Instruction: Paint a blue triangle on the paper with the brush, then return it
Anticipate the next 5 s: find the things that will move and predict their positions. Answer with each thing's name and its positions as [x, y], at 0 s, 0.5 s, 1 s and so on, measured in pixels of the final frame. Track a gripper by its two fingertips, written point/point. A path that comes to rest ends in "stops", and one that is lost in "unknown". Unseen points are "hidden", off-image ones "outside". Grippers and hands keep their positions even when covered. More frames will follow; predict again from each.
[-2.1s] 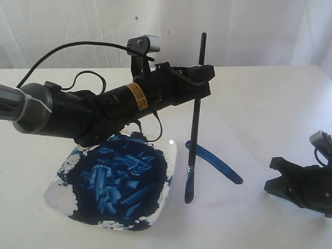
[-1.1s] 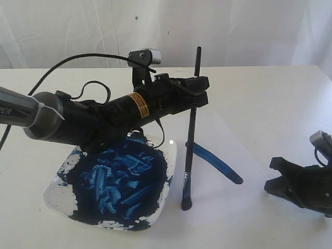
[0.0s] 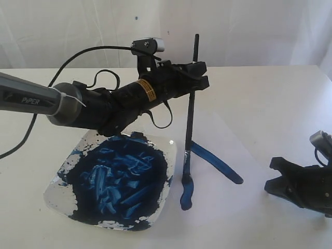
black paintbrush: [191, 109] [188, 96] [188, 87] [192, 73] [210, 70] [241, 96] [248, 94] [246, 103] [244, 108] [243, 115] [237, 116]
robot's left gripper: [201, 67]/[207, 67] [198, 57]/[203, 56] [197, 47]/[202, 46] [200, 34]/[205, 33] [231, 22]/[236, 20] [262, 52]/[268, 51] [265, 45]/[271, 44] [259, 63]/[265, 62] [258, 69]/[264, 68] [260, 72]/[266, 71] [256, 75]/[262, 74]

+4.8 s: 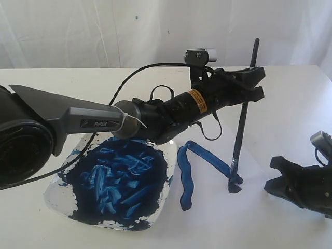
black paintbrush: [243, 115] [228, 117] [216, 119] [206, 122] [194, 131] [177, 144] [160, 156] [147, 162] [136, 164] [125, 165] [132, 135]
robot's left gripper: [261, 73]/[267, 72] [237, 77]/[243, 76] [219, 84]/[224, 83] [204, 90]/[210, 89] [190, 102]/[196, 102] [170, 119]/[176, 120] [150, 134]/[156, 135] [135, 142]/[141, 143] [123, 144]/[129, 145] [118, 143]/[125, 144] [128, 110]/[133, 112]

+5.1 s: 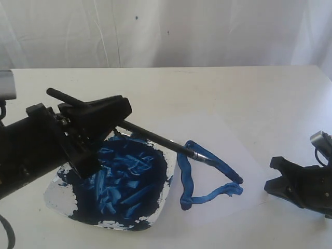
black paintbrush: [134, 128] [94, 79] [67, 73] [50, 77] [30, 96] [14, 105] [20, 101] [30, 104] [42, 112] [55, 123] [58, 129]
robot's left gripper: [125, 102]/[130, 104] [72, 47]/[78, 46] [36, 38]/[42, 37] [2, 30]/[7, 30] outside outside [4, 59]/[12, 59] [16, 76]/[24, 72] [19, 91]/[24, 84] [34, 109]/[38, 102] [36, 117]/[40, 109]

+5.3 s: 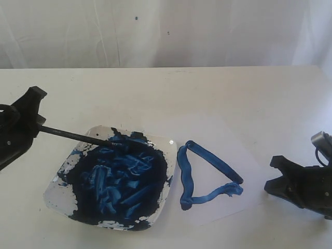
black paintbrush: [60, 133] [65, 130] [65, 130] [65, 128] [65, 120] [58, 126] [57, 149] [60, 153] [66, 147] [81, 136] [83, 141]
robot's left gripper: [39, 123]/[43, 115] [44, 120]/[48, 113] [40, 121]/[44, 113] [44, 116]/[50, 109] [44, 96]/[48, 89] [8, 95]/[13, 87] [28, 127]/[33, 120] [30, 130]/[35, 123] [29, 126]/[33, 119] [48, 101]/[52, 95] [55, 107]/[59, 101]

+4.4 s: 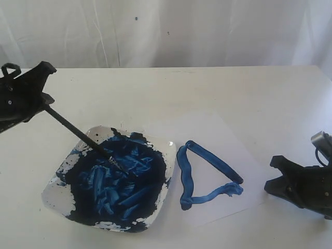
black paintbrush: [80, 135] [83, 140] [85, 145] [82, 152] [78, 154] [76, 158] stops
robot's left gripper: [47, 103]/[51, 96] [54, 106]/[59, 100] [61, 115]/[66, 110] [60, 123]/[64, 118] [59, 126]/[63, 121] [45, 117]/[67, 99] [28, 52]/[44, 41] outside outside outside outside

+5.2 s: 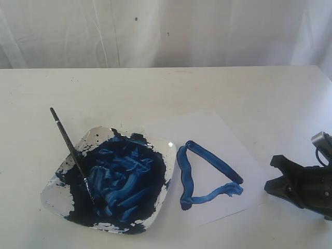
robot's right gripper: [267, 187]/[267, 187] [267, 187]/[267, 187] [267, 187]/[267, 187] [267, 187]/[267, 187] [267, 187]/[267, 187] [269, 188]/[269, 188] [315, 79]/[315, 79] outside outside outside outside

